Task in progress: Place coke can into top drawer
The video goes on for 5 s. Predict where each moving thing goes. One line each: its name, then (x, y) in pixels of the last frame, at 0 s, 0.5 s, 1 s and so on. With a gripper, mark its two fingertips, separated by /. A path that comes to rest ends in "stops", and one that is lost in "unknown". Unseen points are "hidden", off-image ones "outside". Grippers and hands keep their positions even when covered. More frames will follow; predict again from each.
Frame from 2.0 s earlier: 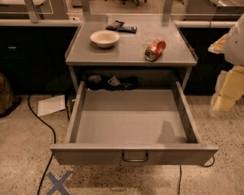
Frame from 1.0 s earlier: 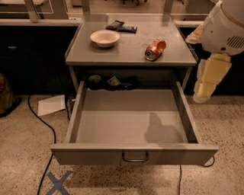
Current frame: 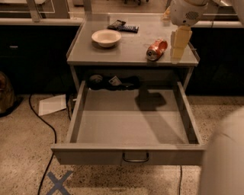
yellow-fingered robot gripper: (175, 62)/(162, 19) (171, 56)/(161, 14) (169, 54)/(160, 13) (164, 54)/(153, 14) (162, 57)/(148, 18) (163, 59)/(148, 22) (164, 60)/(150, 24) (163, 62)/(149, 27) (162, 65)/(149, 30) (162, 67)/(148, 34) (162, 68)/(148, 36)

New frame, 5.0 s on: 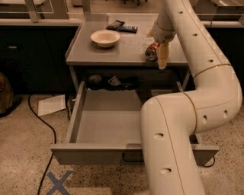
red coke can: (156, 50) (156, 50) (156, 50) (156, 50) (158, 50) (159, 51) (156, 45) (150, 32) (145, 22) (144, 19) (141, 15)
yellow-fingered robot gripper: (162, 68)/(148, 36) (161, 69)/(147, 37) (160, 69)/(147, 39) (158, 67)/(147, 42) (157, 65)/(148, 45) (155, 63)/(149, 47) (151, 58)/(144, 43) (144, 45)/(138, 30) (138, 37)/(133, 21) (135, 32)/(131, 16) (131, 29)/(128, 13)

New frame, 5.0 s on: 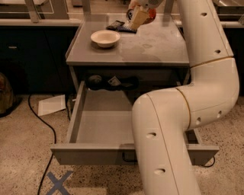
red coke can: (141, 15) (148, 21) (160, 24) (158, 28) (151, 37) (147, 46) (147, 48) (151, 62) (153, 85) (147, 99) (141, 105)
yellow-fingered robot gripper: (131, 29)/(128, 13) (139, 33)/(136, 17) (152, 35)/(149, 18) (151, 38)/(147, 22) (144, 46)/(140, 29) (141, 53)/(136, 37) (141, 56)/(137, 39) (144, 68)/(142, 52) (146, 91)/(144, 75) (140, 104)/(138, 89) (135, 109)/(133, 95)

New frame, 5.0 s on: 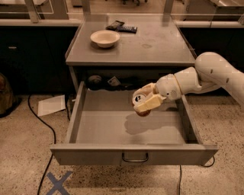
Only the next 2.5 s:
red coke can: (141, 105) (141, 115) (139, 122) stops
yellow-fingered robot gripper: (135, 109)/(133, 95) (136, 118)/(134, 105) (135, 124)/(133, 112) (135, 124)/(133, 112) (135, 123)/(133, 112) (140, 128)/(137, 105)

